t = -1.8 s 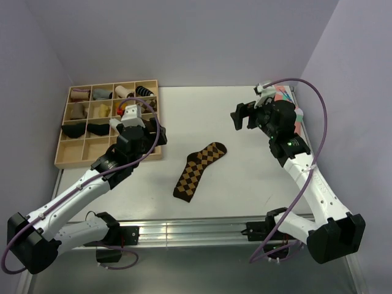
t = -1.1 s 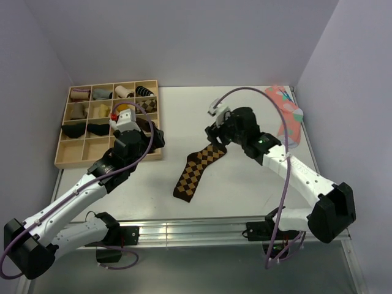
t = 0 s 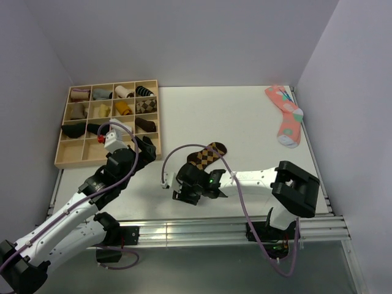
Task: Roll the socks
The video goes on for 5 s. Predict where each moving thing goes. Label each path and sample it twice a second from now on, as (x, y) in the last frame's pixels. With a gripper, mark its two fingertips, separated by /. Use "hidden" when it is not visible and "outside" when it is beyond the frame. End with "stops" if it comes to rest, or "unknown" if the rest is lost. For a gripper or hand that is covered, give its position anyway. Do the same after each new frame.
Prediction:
brown argyle sock: (198, 169) (198, 169) (198, 169) (198, 169) (200, 166) (201, 165) (203, 169) (206, 169) (209, 167) (213, 165) (214, 165)
robot's left gripper: (137, 156)/(153, 147) (133, 157)/(151, 147) (136, 156)/(153, 147) (138, 154)/(155, 146) (138, 154)/(155, 146) (141, 154)/(157, 147) (150, 159)/(164, 155) (167, 173)/(178, 176) (182, 180)/(191, 187) (190, 180)/(199, 187) (194, 179)/(202, 186)
robot's right gripper: (184, 200)/(186, 191) (180, 202)/(181, 193) (180, 198)/(182, 188) (180, 198)/(182, 188) (180, 197)/(182, 187) (185, 188)/(186, 186) (194, 190)/(194, 189) (195, 193)/(195, 192) (200, 190)/(201, 190) (204, 186)/(205, 186) (205, 187)/(206, 187)

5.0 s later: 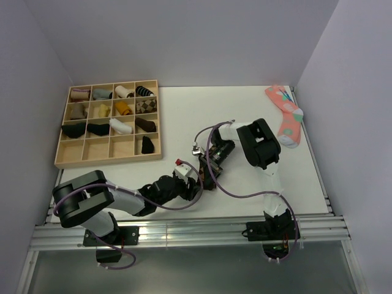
brown argyle sock: (214, 165) (215, 164) (216, 164) (216, 163) (217, 162) (219, 160) (219, 159) stops
robot's left gripper: (194, 179)/(202, 186) (196, 181)/(202, 186) (202, 182)/(202, 182) (205, 183)/(205, 183) (210, 181)/(210, 181) (212, 179)/(212, 179) stops
robot's right gripper: (205, 187)/(206, 187) (206, 186)/(207, 186) (206, 186)/(207, 186) (206, 179)/(208, 178) (215, 166)/(217, 165) (219, 170)/(219, 170) (220, 176)/(220, 176) (223, 175)/(223, 175) (230, 164)/(230, 164) (232, 172)/(233, 169) (224, 186)/(224, 182)

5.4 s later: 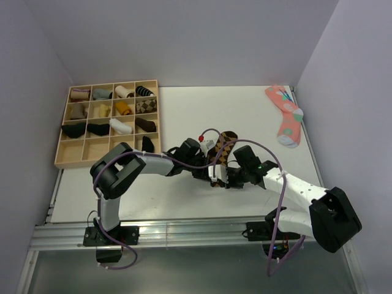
brown argyle sock: (222, 158) (222, 158) (222, 159) (221, 160) (225, 162) (227, 163) (229, 164) (230, 165) stops
robot's left gripper: (215, 181)/(215, 181) (215, 181)/(215, 181) (215, 180)/(215, 180) (209, 180)/(210, 180) (205, 174)/(208, 174) (206, 178)/(212, 180) (215, 176)/(223, 184) (220, 178)/(227, 187) (221, 178)/(227, 186) (222, 181)/(227, 189) (225, 183)/(226, 185)
robot's right gripper: (224, 185)/(224, 181) (224, 186)/(223, 180) (223, 181)/(222, 180) (221, 184)/(221, 183) (225, 185)/(225, 184) (228, 187)/(228, 187) (229, 186)/(230, 186) stops

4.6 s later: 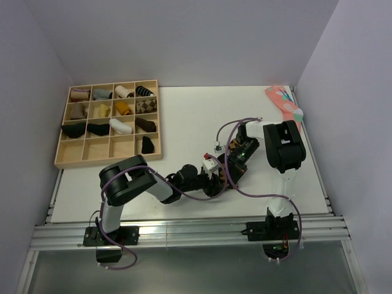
brown argyle sock: (232, 165) (233, 164) (236, 161) (233, 160) (229, 162) (226, 164) (225, 165) (225, 166) (223, 167) (225, 167) (228, 169)
robot's left gripper: (223, 182)/(227, 188) (227, 183)/(227, 183) (230, 179)/(230, 179) (227, 179)/(227, 179) (221, 181)/(221, 181) (217, 184)/(217, 184) (217, 185)/(217, 185) (217, 186)/(217, 186) (211, 185)/(214, 184) (207, 181)/(211, 180) (212, 175)/(217, 177)
robot's right gripper: (231, 186)/(231, 186) (232, 186)/(233, 185) (234, 176)/(237, 173) (247, 167)/(250, 165) (244, 174)/(246, 168) (229, 185)/(229, 177) (226, 191)/(225, 183) (225, 189)/(225, 186) (225, 189)/(225, 186) (227, 187)/(227, 185) (229, 189)/(229, 188)

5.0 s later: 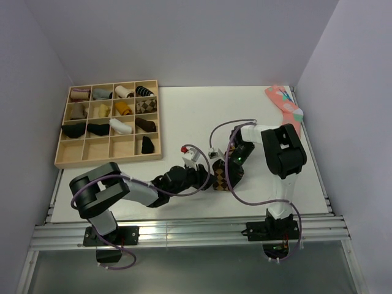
robot's left gripper: (212, 175)/(217, 177) (220, 178)/(225, 183) (222, 182)/(226, 188) (227, 183)/(229, 185) (232, 184)/(233, 185) (232, 183)/(233, 184) (222, 185)/(224, 185) (222, 190)/(223, 190) stops
robot's right gripper: (229, 189)/(229, 188) (231, 188)/(231, 188) (232, 187)/(233, 187) (234, 188)/(234, 187) (236, 185)/(237, 183) (240, 166)/(243, 163) (246, 167)/(248, 165) (244, 173)/(245, 169) (236, 185)/(236, 179) (232, 194)/(230, 185) (229, 194)/(227, 187)

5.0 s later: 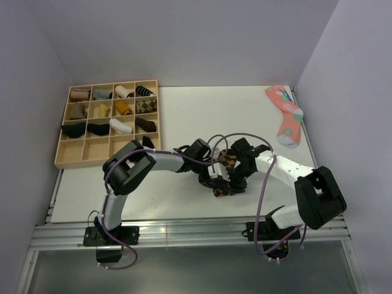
brown argyle sock: (225, 173) (225, 173) (225, 174) (226, 174) (235, 174) (240, 177) (241, 179) stops
robot's left gripper: (221, 190)/(222, 190) (221, 190)/(222, 189) (217, 190)/(219, 189) (211, 188)/(216, 185) (209, 178)/(215, 179) (222, 181)/(228, 186) (226, 180)/(231, 186) (232, 184)/(236, 191) (231, 186)/(235, 191) (231, 185)/(235, 191) (232, 179)/(237, 188)
robot's right gripper: (229, 194)/(227, 187) (228, 194)/(227, 187) (226, 191)/(226, 188) (229, 190)/(229, 187) (238, 190)/(238, 188) (241, 191)/(241, 190) stops

